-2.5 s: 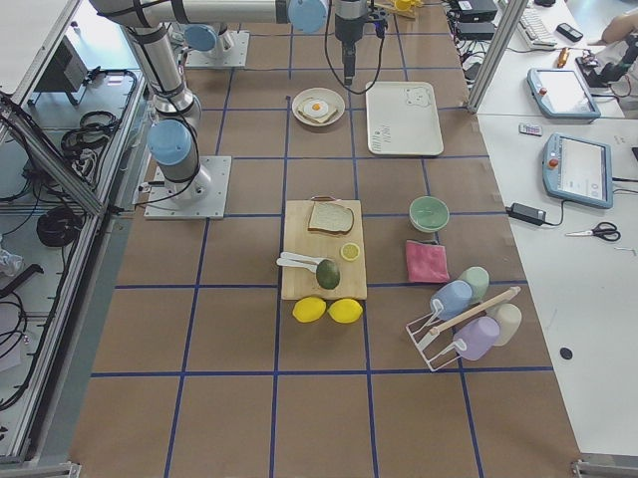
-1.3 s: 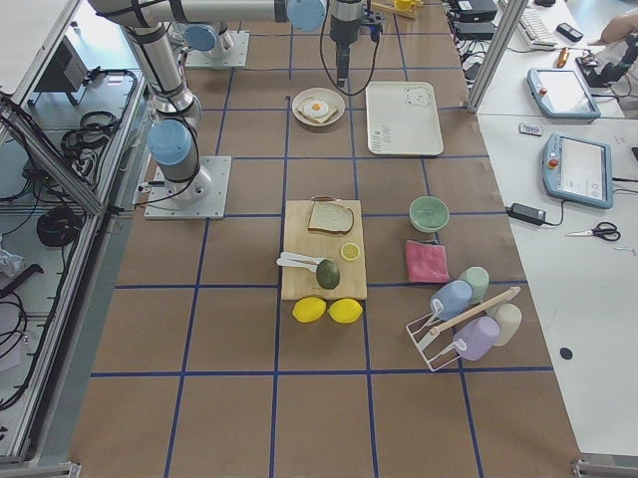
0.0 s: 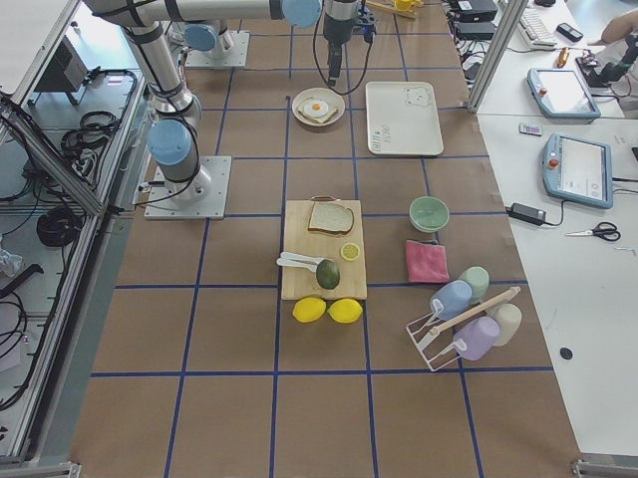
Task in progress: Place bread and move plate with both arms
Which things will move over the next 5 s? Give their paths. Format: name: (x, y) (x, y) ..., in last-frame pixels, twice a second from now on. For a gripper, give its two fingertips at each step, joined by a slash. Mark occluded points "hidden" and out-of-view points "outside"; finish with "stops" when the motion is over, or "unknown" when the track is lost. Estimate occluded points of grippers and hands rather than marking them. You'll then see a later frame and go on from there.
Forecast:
robot's right gripper: (331, 66)/(331, 85) (333, 66)/(334, 86) (334, 71)/(336, 90) (346, 110)/(345, 128) (349, 152)/(344, 171) (348, 179)/(341, 194) (347, 196)/(339, 208) (346, 202)/(337, 213) (346, 205)/(338, 214) (343, 207)/(339, 211) (342, 206)/(342, 207)

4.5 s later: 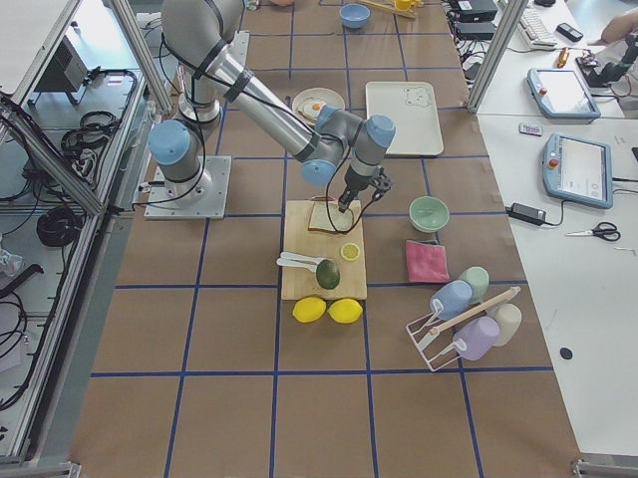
bread slice: (331, 218) (330, 214) (329, 199) (327, 164) (317, 101) (309, 90) (304, 90) (307, 95) (310, 100) stops
robot's right gripper: (343, 207)/(339, 211) (342, 207)/(341, 207) (338, 191)/(338, 191) (337, 149)/(336, 149) (328, 88)/(327, 89) (317, 74)/(317, 74) (316, 84)/(315, 84) (322, 91)/(322, 91) (324, 92)/(323, 92) (333, 88)/(327, 90) (341, 80)/(333, 88)

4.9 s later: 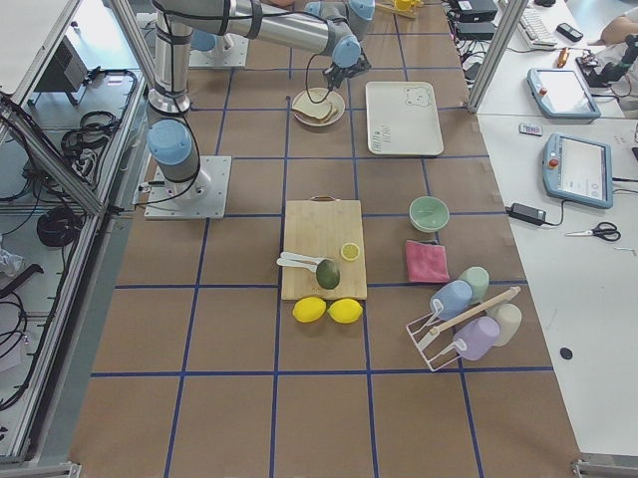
bread slice: (312, 105) (312, 105) (312, 105) (312, 105) (312, 105) (312, 105) (312, 105) (312, 104) (313, 103) (329, 99) (356, 97)
round cream plate with egg toast: (318, 108) (318, 108) (318, 108) (318, 108) (318, 108) (318, 108) (318, 108) (318, 107) (320, 104) (335, 98) (360, 95)
robot's left gripper: outside outside outside (337, 30)/(338, 41) (330, 60)/(329, 71) (324, 74)/(322, 85) (322, 81)/(319, 90) (320, 86)/(317, 92) (320, 88)/(320, 89) (335, 80)/(335, 80) (356, 68)/(356, 69)
robot's right gripper: (337, 83)/(331, 87) (344, 65)/(337, 81) (338, 53)/(336, 72) (345, 69)/(346, 89) stops

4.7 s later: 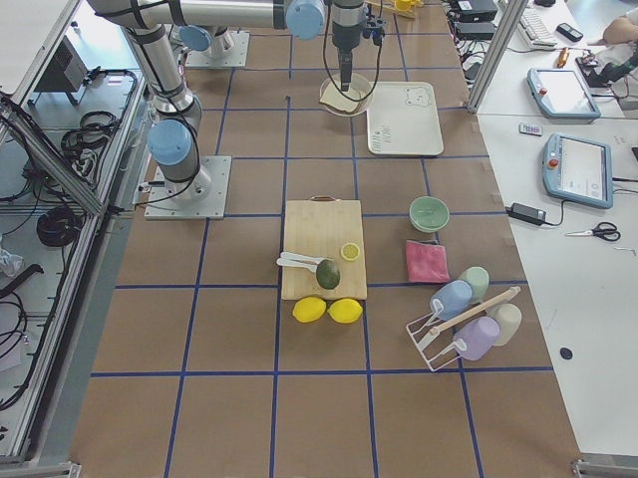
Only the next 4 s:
bread slice: (341, 97) (368, 97) (395, 97) (409, 100) (407, 106) stops
round cream plate with egg toast: (346, 95) (372, 95) (398, 95) (411, 98) (409, 104) stops
robot's left gripper: (345, 74)/(345, 74) (369, 65)/(369, 65) (393, 74)/(394, 74) (403, 84)/(403, 84) (397, 90)/(397, 90) (394, 83)/(399, 86) (380, 48)/(388, 55) (352, 1)/(358, 10) outside

